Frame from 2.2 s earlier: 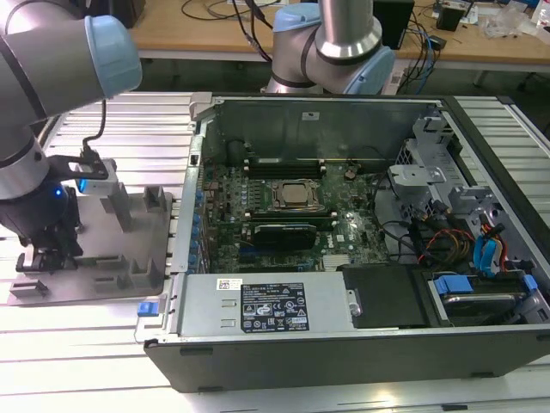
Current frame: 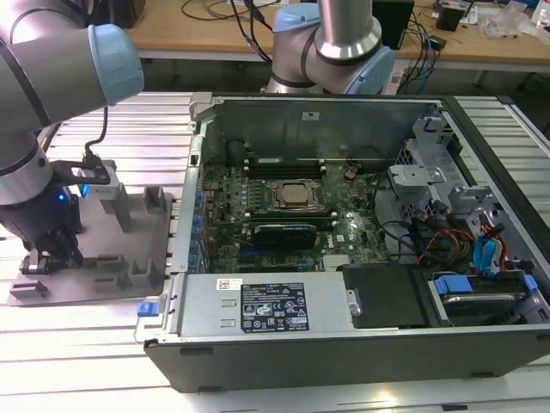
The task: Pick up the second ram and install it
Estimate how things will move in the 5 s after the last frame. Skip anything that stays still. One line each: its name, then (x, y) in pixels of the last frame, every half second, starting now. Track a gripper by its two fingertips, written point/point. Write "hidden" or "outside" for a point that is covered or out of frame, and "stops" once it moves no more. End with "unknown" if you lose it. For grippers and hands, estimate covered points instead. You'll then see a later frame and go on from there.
green RAM stick: (73, 262) (72, 259) (69, 254) (61, 243) (55, 234) (50, 227) (45, 220) (40, 214) (34, 205) (27, 195) (20, 186)
black robot gripper: (72, 266)/(74, 259) (71, 263)/(73, 258) (68, 258)/(70, 253) (61, 247)/(62, 242) (54, 239)/(56, 233) (49, 232)/(51, 226) (44, 225)/(46, 220) (38, 218)/(41, 213) (32, 209)/(34, 204) (24, 200)/(27, 194) (17, 190)/(20, 185)

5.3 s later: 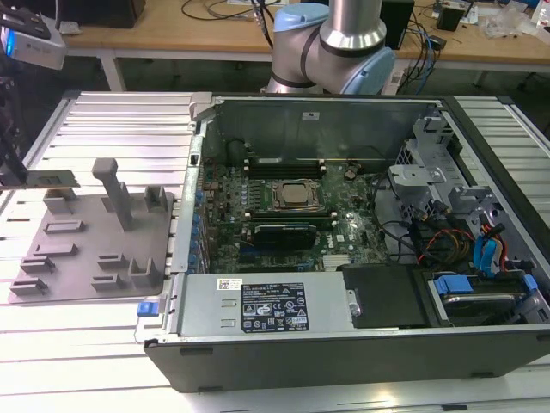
green RAM stick: (15, 180) (9, 171) (3, 162) (0, 156) (6, 156) (26, 156) (44, 156) (59, 157) (77, 157) (95, 157) (113, 157)
black robot gripper: (13, 184)/(15, 179) (7, 176)/(10, 170) (3, 166)/(5, 161) (0, 160)/(2, 155) (5, 160)/(8, 155) (26, 161)/(28, 155) (44, 161)/(46, 155) (59, 161)/(61, 155) (77, 161)/(79, 155) (96, 161)/(98, 155) (114, 161)/(116, 155)

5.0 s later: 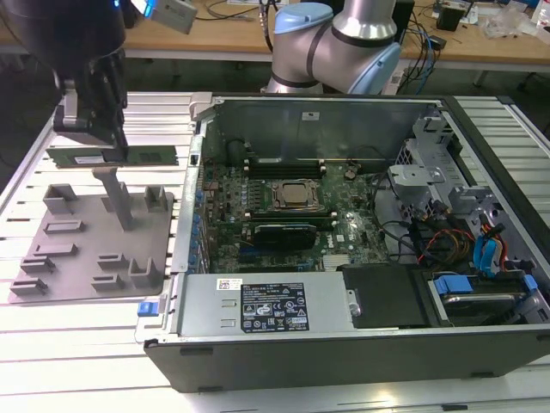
green RAM stick: (113, 157) (131, 157) (148, 157) (164, 157) (180, 157) (203, 154) (219, 154) (234, 154) (246, 154) (258, 153) (270, 153)
black robot gripper: (114, 161)/(116, 155) (132, 161)/(134, 155) (150, 161)/(152, 155) (166, 161)/(168, 155) (182, 161)/(183, 155) (205, 158)/(206, 152) (222, 158)/(223, 152) (237, 158)/(238, 152) (249, 158)/(250, 152) (261, 158)/(262, 152) (273, 157)/(273, 151)

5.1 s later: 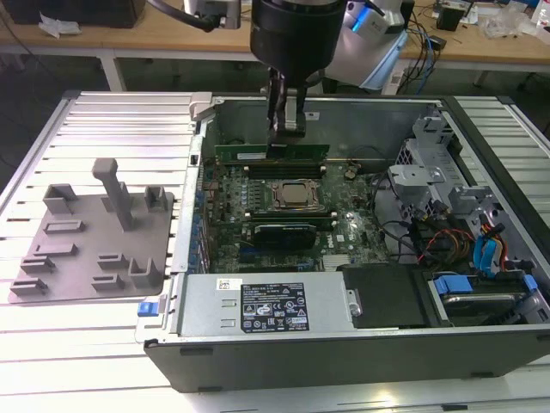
green RAM stick: (272, 153) (282, 153) (291, 152) (299, 152) (305, 154) (311, 156) (313, 163) (313, 165) (314, 166) (314, 167) (313, 171)
black robot gripper: (276, 157)/(276, 151) (285, 157)/(285, 151) (295, 156)/(295, 150) (304, 155)/(304, 150) (310, 157)/(310, 152) (315, 161)/(315, 155) (317, 168)/(317, 163) (318, 170)/(318, 164) (318, 171)/(318, 166) (318, 171)/(318, 166) (317, 176)/(317, 170)

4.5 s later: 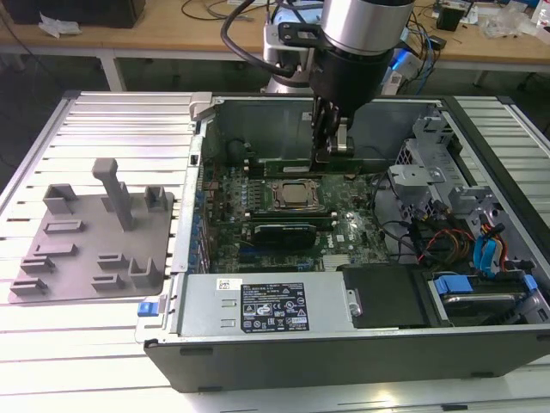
green RAM stick: (314, 167) (313, 171) (312, 176) (311, 180) (310, 183) (310, 185) (310, 187) (309, 190) (309, 191) stops
black robot gripper: (318, 171)/(318, 166) (317, 176)/(317, 170) (316, 180)/(316, 175) (315, 184)/(315, 179) (315, 187)/(315, 182) (314, 189)/(314, 184) (313, 191)/(313, 186) (313, 193)/(313, 188) (313, 195)/(313, 190) stops

